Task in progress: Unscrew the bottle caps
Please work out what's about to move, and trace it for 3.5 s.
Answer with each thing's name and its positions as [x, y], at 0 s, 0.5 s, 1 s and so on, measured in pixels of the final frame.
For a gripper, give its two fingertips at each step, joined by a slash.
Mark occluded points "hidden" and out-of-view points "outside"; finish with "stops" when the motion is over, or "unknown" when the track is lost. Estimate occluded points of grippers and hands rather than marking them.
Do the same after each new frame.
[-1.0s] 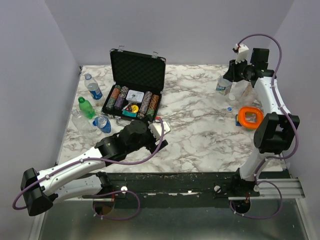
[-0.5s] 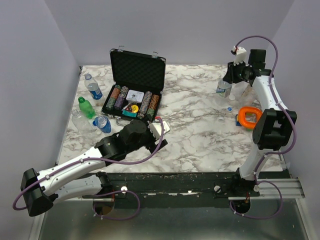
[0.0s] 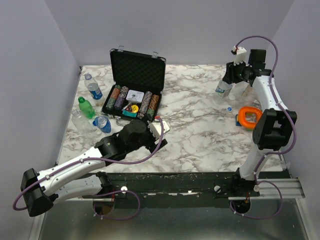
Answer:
robot's left gripper: [154, 125]/[164, 141] [153, 125]/[163, 141] [153, 125]/[163, 141] [153, 125]/[163, 141] [153, 124]/[163, 140] [146, 107]/[160, 117] [124, 97]/[142, 104] [115, 101]/[135, 107]
robot's right gripper: [223, 79]/[230, 77] [224, 78]/[234, 74] [227, 77]/[237, 74] [231, 79]/[242, 75] [229, 88]/[240, 82] [222, 107]/[235, 97] [220, 107]/[234, 99] [224, 103]/[240, 98]

